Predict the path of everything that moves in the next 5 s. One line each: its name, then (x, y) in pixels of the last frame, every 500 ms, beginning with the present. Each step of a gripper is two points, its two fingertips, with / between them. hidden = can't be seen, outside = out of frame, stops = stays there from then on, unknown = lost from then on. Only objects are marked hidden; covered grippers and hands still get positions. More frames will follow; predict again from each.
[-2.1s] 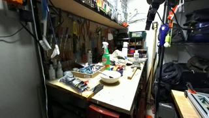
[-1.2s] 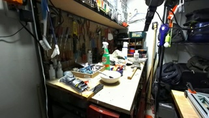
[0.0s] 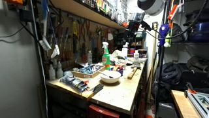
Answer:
slim pen: (117, 65) (117, 65) (117, 65) (117, 65) (117, 63) (117, 61) (118, 57) (118, 56) (113, 60) (108, 65) (106, 69)
gripper: (129, 47)/(124, 46) (121, 44)/(117, 46) (117, 48)/(113, 52) (117, 56)/(114, 60) (114, 59)/(112, 61) (113, 62)/(113, 62) (114, 54)/(113, 54) (109, 52)/(109, 52) (103, 58)/(103, 58) (101, 66)/(101, 66) (104, 66)/(103, 69)

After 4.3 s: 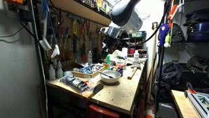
slim pen: (109, 64) (107, 68) (105, 72) (104, 75) stops
gripper: (100, 63)/(100, 63) (103, 68)/(103, 71) (104, 65)/(103, 69) stops

